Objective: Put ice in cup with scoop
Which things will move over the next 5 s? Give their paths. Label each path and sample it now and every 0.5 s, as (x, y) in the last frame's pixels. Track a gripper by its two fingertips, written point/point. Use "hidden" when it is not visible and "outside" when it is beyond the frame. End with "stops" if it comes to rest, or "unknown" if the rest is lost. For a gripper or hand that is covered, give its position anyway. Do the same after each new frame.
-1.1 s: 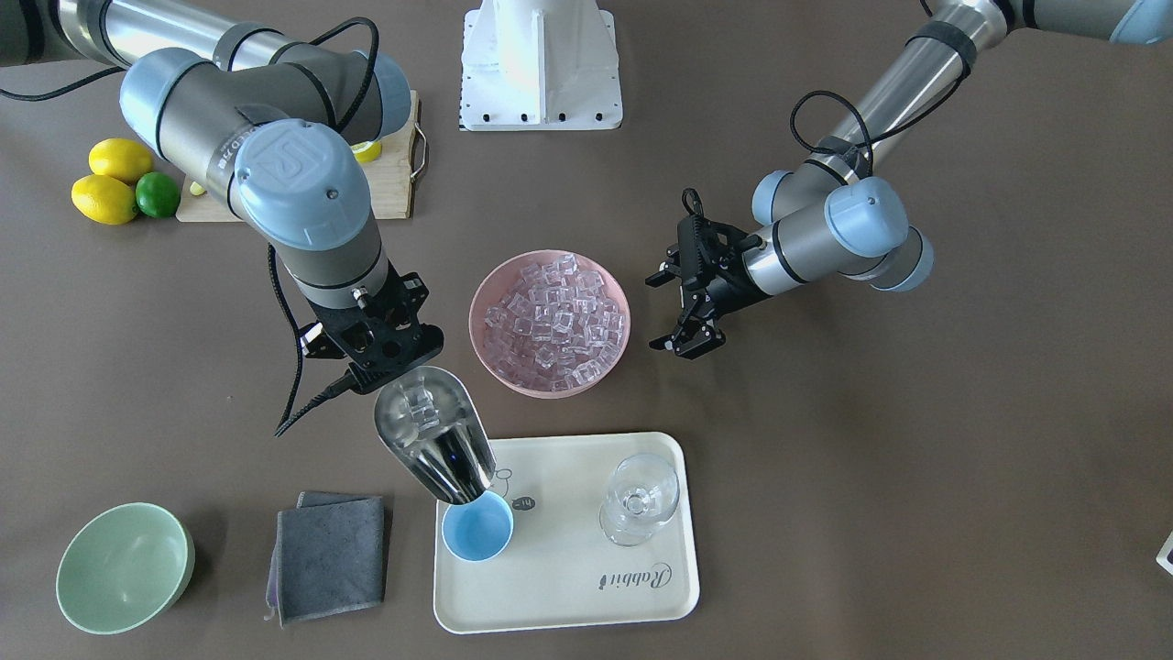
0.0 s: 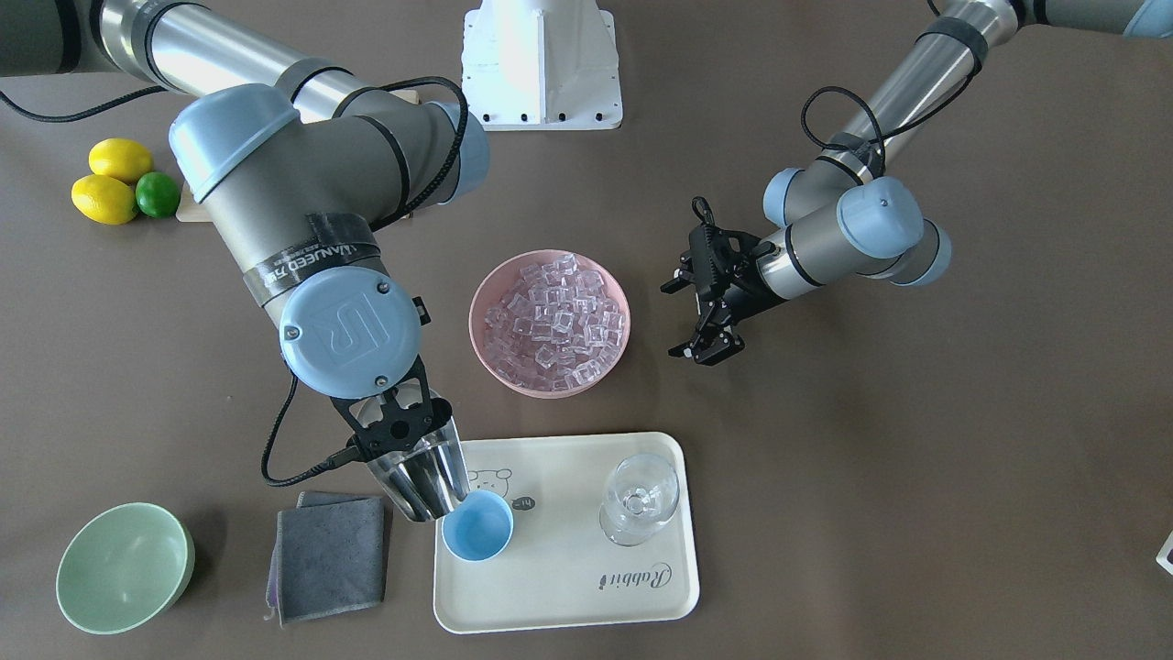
metal scoop: (416, 462) (413, 445) (409, 428) (405, 416) (398, 416) (264, 389) (130, 361) (40, 344) (40, 349) stops
robot's left gripper: (670, 358)/(661, 299) (719, 375)/(703, 314) (792, 385)/(758, 324) (874, 424)/(821, 371) (934, 433)/(871, 385) (1038, 408)/(963, 365) (1101, 388)/(1019, 351) (1142, 317)/(1069, 298) outside/(1163, 221) outside outside
robot's right gripper: (369, 325)/(350, 333) (355, 283)/(336, 291) (344, 274)/(325, 282) (348, 275)/(328, 284) (340, 273)/(321, 283) (216, 252)/(192, 258) (85, 232)/(62, 233) (69, 235)/(50, 235) (73, 246)/(55, 247) (83, 264)/(68, 264) (87, 272)/(71, 272)

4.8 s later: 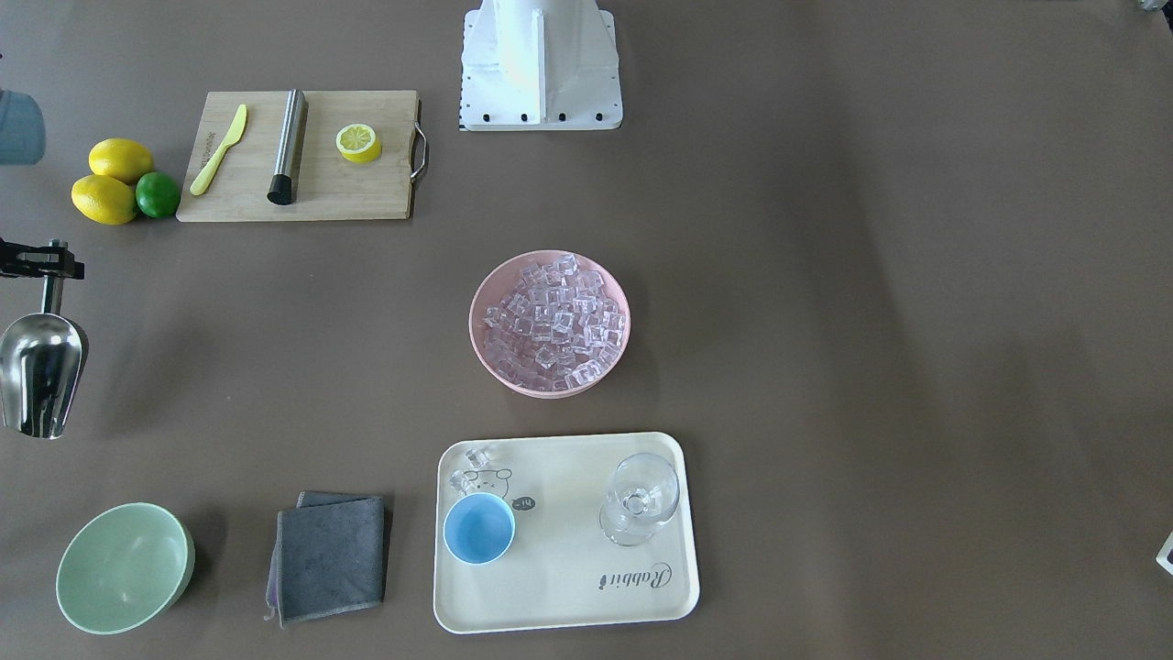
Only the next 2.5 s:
metal scoop: (40, 356) (58, 354) (73, 352) stops
robot's right gripper: (83, 270)/(68, 270) (98, 273)/(83, 273) (117, 274)/(87, 275) (123, 279)/(54, 286) outside outside

